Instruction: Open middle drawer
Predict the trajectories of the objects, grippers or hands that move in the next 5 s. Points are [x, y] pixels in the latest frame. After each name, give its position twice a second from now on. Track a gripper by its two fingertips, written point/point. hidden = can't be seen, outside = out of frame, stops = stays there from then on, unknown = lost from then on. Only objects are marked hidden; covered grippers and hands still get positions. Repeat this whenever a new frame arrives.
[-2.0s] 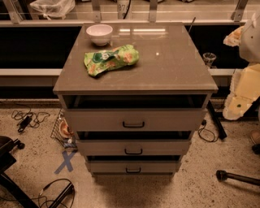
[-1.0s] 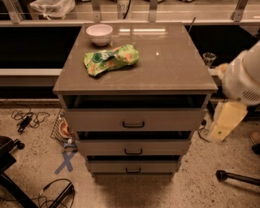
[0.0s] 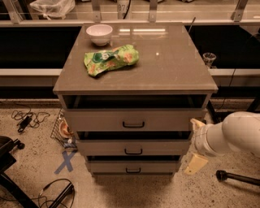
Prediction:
robot gripper: [191, 120]/[187, 173] [187, 117]/[175, 167] [187, 114]/[173, 163] [179, 128]/[167, 176] [169, 138]/[159, 183] [162, 138]/[153, 180] [158, 136]/[149, 176] [157, 134]/[148, 169] [154, 136]/[147, 165] [153, 138]/[148, 157] [151, 144]/[149, 153]

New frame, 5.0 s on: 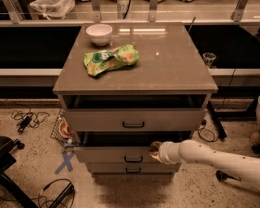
grey drawer with black handle: [133, 148] [133, 149] [133, 151] [133, 152] [133, 154] [133, 156] [134, 158] [134, 160] [134, 163] stops
robot gripper: [151, 144]/[149, 153] [151, 145]/[149, 155] [152, 148]/[150, 158] [151, 151]/[149, 160] [151, 154]/[149, 162] [152, 159]/[150, 168] [153, 163]/[151, 173] [154, 169]/[153, 179] [155, 175]/[154, 185] [156, 178]/[155, 188] [156, 178]/[155, 188]

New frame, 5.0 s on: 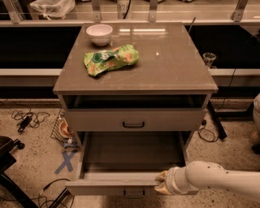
grey drawer with black handle: [134, 165] [134, 165] [134, 165] [134, 165] [134, 165] [134, 165] [134, 165] [134, 166] [134, 169] [134, 173] [134, 176]
robot gripper: [156, 178]/[155, 188] [159, 171]/[155, 201] [162, 162]/[157, 204] [164, 159]/[159, 191] [167, 153]/[165, 167] [169, 150]/[168, 154] [167, 154]/[166, 158] [163, 162]/[162, 166] [159, 171]/[158, 175] [156, 179]/[155, 183] [154, 187]/[153, 191]

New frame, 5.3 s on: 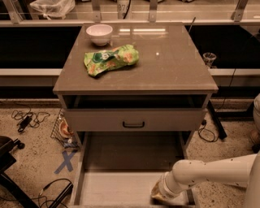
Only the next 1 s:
robot gripper: [153, 192]/[152, 196] [153, 189]/[151, 198] [154, 180]/[150, 203]

